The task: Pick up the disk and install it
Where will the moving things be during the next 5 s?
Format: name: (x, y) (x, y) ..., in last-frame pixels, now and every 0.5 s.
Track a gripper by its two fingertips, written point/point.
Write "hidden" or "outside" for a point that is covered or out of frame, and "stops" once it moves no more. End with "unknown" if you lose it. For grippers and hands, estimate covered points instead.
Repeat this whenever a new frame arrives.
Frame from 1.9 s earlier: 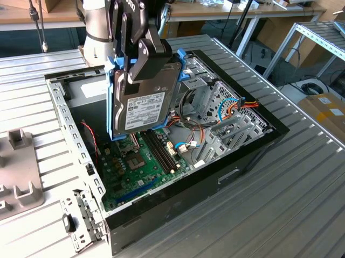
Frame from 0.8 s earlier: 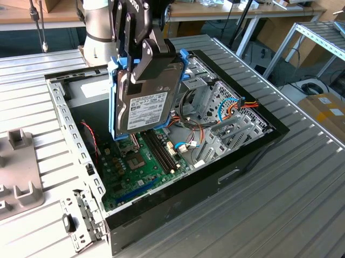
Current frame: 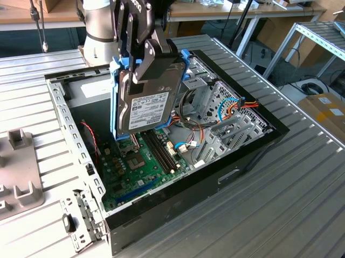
hard disk in blue caddy: (147, 95) (147, 95) (149, 95) (150, 95) (151, 95) (152, 95) (153, 95) (154, 95) stops
black Robotiq gripper: (136, 93)/(132, 87) (137, 93)/(132, 87) (138, 93)/(134, 87) (140, 93)/(135, 87) (141, 93)/(137, 87) (142, 93)/(138, 87) (144, 93)/(139, 87) (145, 93)/(140, 87) stops

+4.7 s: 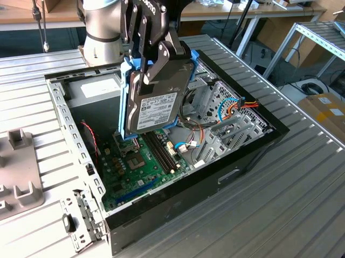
hard disk in blue caddy: (155, 96) (156, 96) (157, 96) (158, 96) (158, 96) (159, 96) (160, 97) (160, 97) (162, 97) (163, 98) (165, 100)
black Robotiq gripper: (147, 94)/(142, 87) (147, 94)/(142, 87) (148, 94)/(143, 87) (149, 94)/(144, 88) (150, 94)/(145, 88) (151, 94)/(145, 88) (151, 94)/(146, 88) (152, 95)/(147, 88) (153, 95)/(148, 89) (155, 96)/(149, 90) (157, 99)/(152, 92)

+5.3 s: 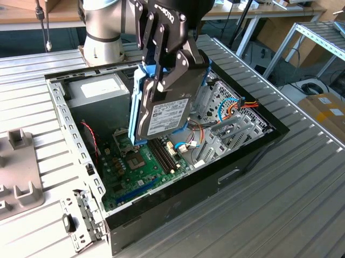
hard disk in blue caddy: (167, 102) (171, 103) (175, 104) (179, 105) (182, 106) (183, 105) (183, 105) (184, 105) (186, 106) (189, 106) (193, 105)
black Robotiq gripper: (159, 101)/(154, 94) (164, 102)/(158, 95) (169, 103)/(163, 96) (174, 104)/(167, 97) (178, 105)/(171, 98) (179, 104)/(172, 97) (179, 104)/(173, 97) (180, 105)/(174, 98) (183, 106)/(176, 99) (186, 106)/(179, 99) (191, 105)/(183, 98)

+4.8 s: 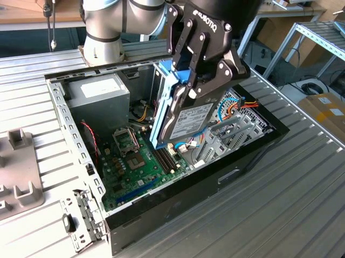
hard disk in blue caddy: (191, 106) (195, 105) (199, 104) (202, 103) (206, 103) (210, 102) (215, 100) (220, 100) (224, 100) (228, 99) (233, 98)
black Robotiq gripper: (189, 106)/(182, 98) (193, 105)/(186, 97) (197, 104)/(190, 96) (201, 103)/(194, 95) (205, 102)/(197, 95) (210, 101)/(202, 94) (216, 100)/(208, 93) (222, 99)/(213, 92) (227, 99)/(218, 91) (233, 98)/(223, 90) (238, 97)/(228, 89)

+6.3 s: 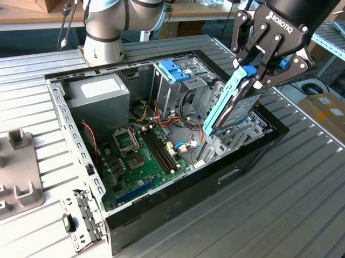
hard disk in blue caddy: (244, 97) (247, 96) (249, 96) (252, 95) (252, 96) (253, 97) (254, 97) (254, 98) (253, 99) (252, 101) (251, 102)
black Robotiq gripper: (251, 95)/(241, 87) (255, 94)/(245, 86) (258, 93)/(248, 86) (260, 93)/(250, 86) (261, 94)/(251, 87) (262, 95)/(252, 87) (263, 96)/(252, 88) (263, 97)/(253, 89) (262, 98)/(251, 91) (259, 99)/(250, 92) (258, 101)/(249, 94)

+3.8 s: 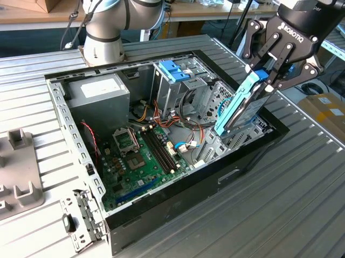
hard disk in blue caddy: (254, 99) (252, 100) (251, 101) (250, 103) (249, 104) (249, 104) (248, 105) (248, 106) stops
black Robotiq gripper: (263, 98)/(252, 90) (260, 99)/(250, 91) (259, 100)/(249, 93) (258, 102)/(248, 95) (257, 103)/(247, 96) (256, 105)/(246, 97) (255, 106)/(245, 98) (255, 106)/(245, 99) (254, 107)/(244, 100) stops

